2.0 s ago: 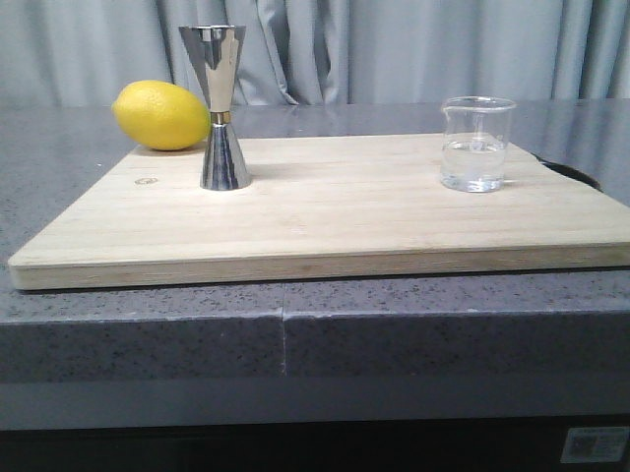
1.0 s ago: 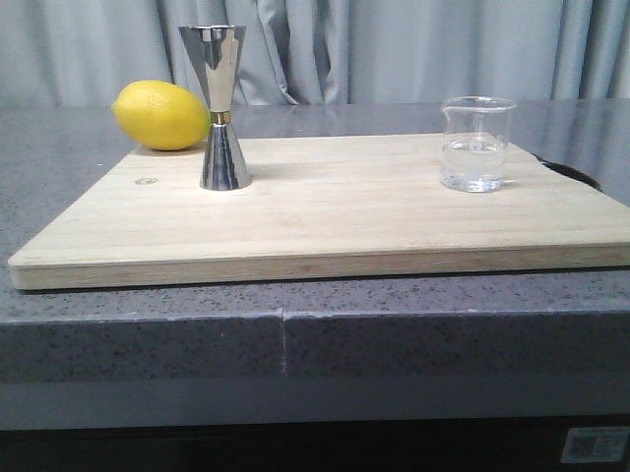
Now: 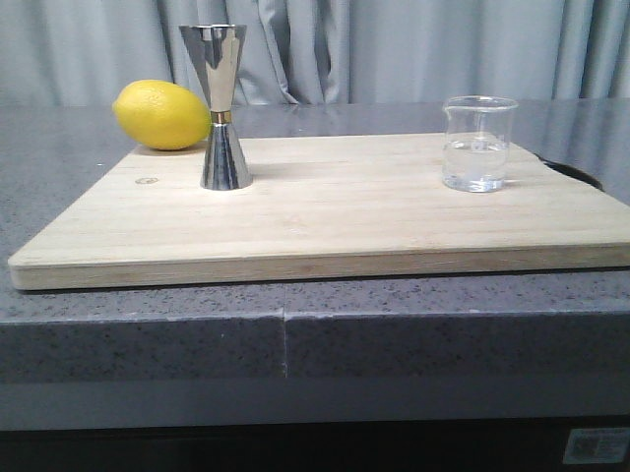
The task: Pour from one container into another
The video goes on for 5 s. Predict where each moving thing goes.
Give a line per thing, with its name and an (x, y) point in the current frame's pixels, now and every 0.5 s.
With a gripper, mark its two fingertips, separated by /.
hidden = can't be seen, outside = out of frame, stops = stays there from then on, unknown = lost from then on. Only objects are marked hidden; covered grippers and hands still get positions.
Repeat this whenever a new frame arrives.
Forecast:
robot's left gripper: outside outside outside outside outside outside outside outside outside outside (140, 73)/(145, 66)

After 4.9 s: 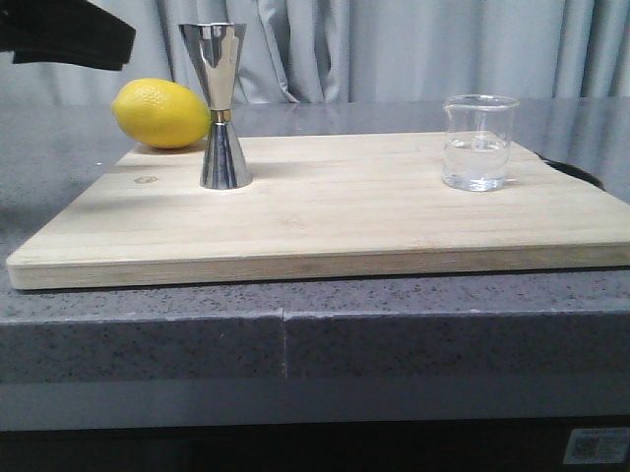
robot's left gripper: (125, 55)/(129, 46) (162, 108)/(169, 105) (205, 108)/(218, 110) (221, 99)/(239, 101) (243, 133)/(262, 135) (244, 136)/(261, 137) (249, 136)/(256, 136) stops

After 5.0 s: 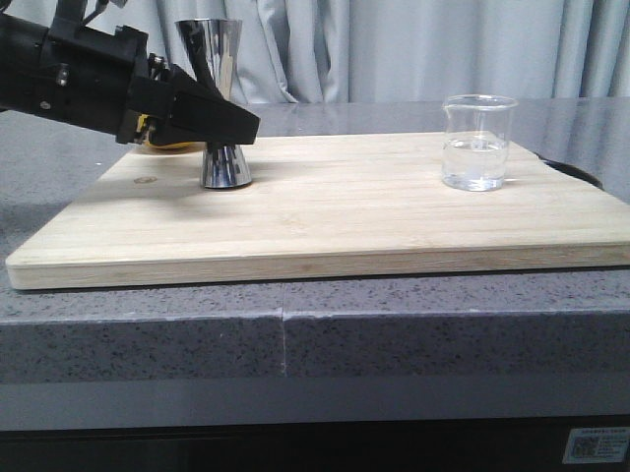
steel double-cone jigger: (219, 103) (219, 103) (221, 98) (225, 90) (228, 86) (229, 82) (229, 77) (230, 74) stops
robot's left gripper: (249, 133)/(256, 133) (249, 133)/(256, 133) (251, 125)/(257, 126) (255, 120)/(261, 120) (260, 119)/(264, 119) (261, 118)/(264, 118) (261, 117)/(265, 117) (262, 108)/(265, 107) stops
robot's right gripper: outside (626, 62)/outside outside (557, 108)/outside (469, 141)/(538, 127) (448, 157)/(514, 143) (439, 171)/(503, 157) (429, 145)/(493, 133) (418, 160)/(481, 147) (416, 156)/(473, 145) (418, 149)/(468, 139)

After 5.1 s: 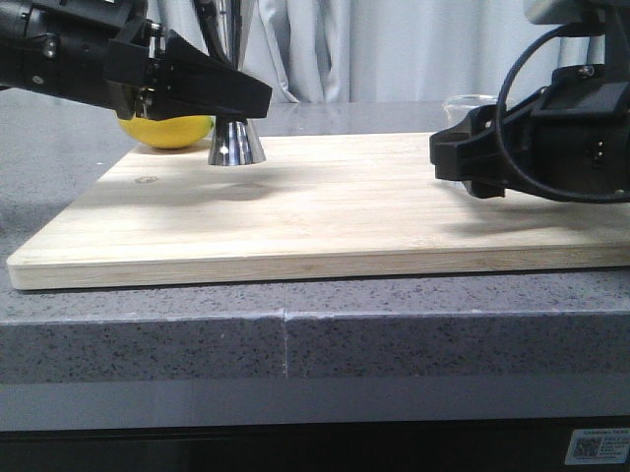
steel double-cone jigger: (231, 73) (231, 73) (232, 73) (232, 74) (279, 78) (323, 64) (349, 57) (358, 57) (359, 57) (375, 58) (377, 58)
small clear glass beaker: (476, 144) (474, 144) (473, 128) (469, 89) (449, 0) hidden hidden hidden hidden hidden hidden
robot's left gripper: (263, 106)/(266, 105) (263, 106)/(266, 106) (263, 106)/(266, 106) (269, 107)/(272, 107) (315, 113)/(318, 113) (362, 95)/(366, 95) (387, 89)/(391, 89) (398, 92)/(402, 92) (398, 93)/(402, 93) (413, 95)/(418, 95) (416, 95)/(421, 95)
robot's right gripper: (418, 149)/(468, 139) (422, 148)/(465, 139) (421, 146)/(465, 138) (415, 88)/(459, 77) outside outside outside outside outside outside outside

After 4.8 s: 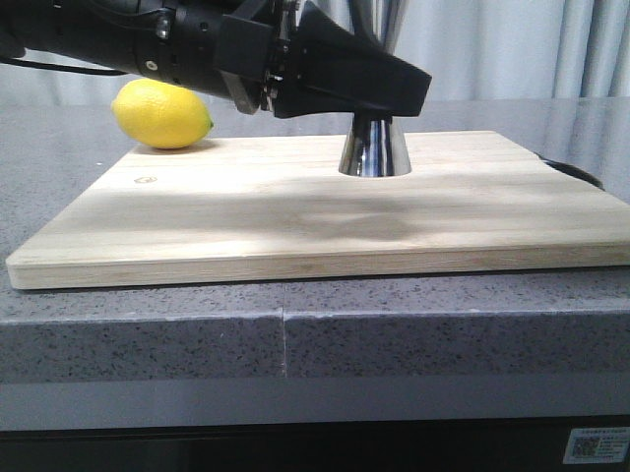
steel double-cone jigger: (377, 58) (376, 59) (376, 60) (377, 60) (377, 61) (378, 61) (385, 63) (390, 64) stops
robot's left gripper: (416, 95)/(421, 95) (416, 95)/(421, 96) (415, 97)/(420, 97) (415, 97)/(420, 98) (415, 97)/(420, 98) (418, 98)/(423, 99) (429, 102)/(434, 103) stops

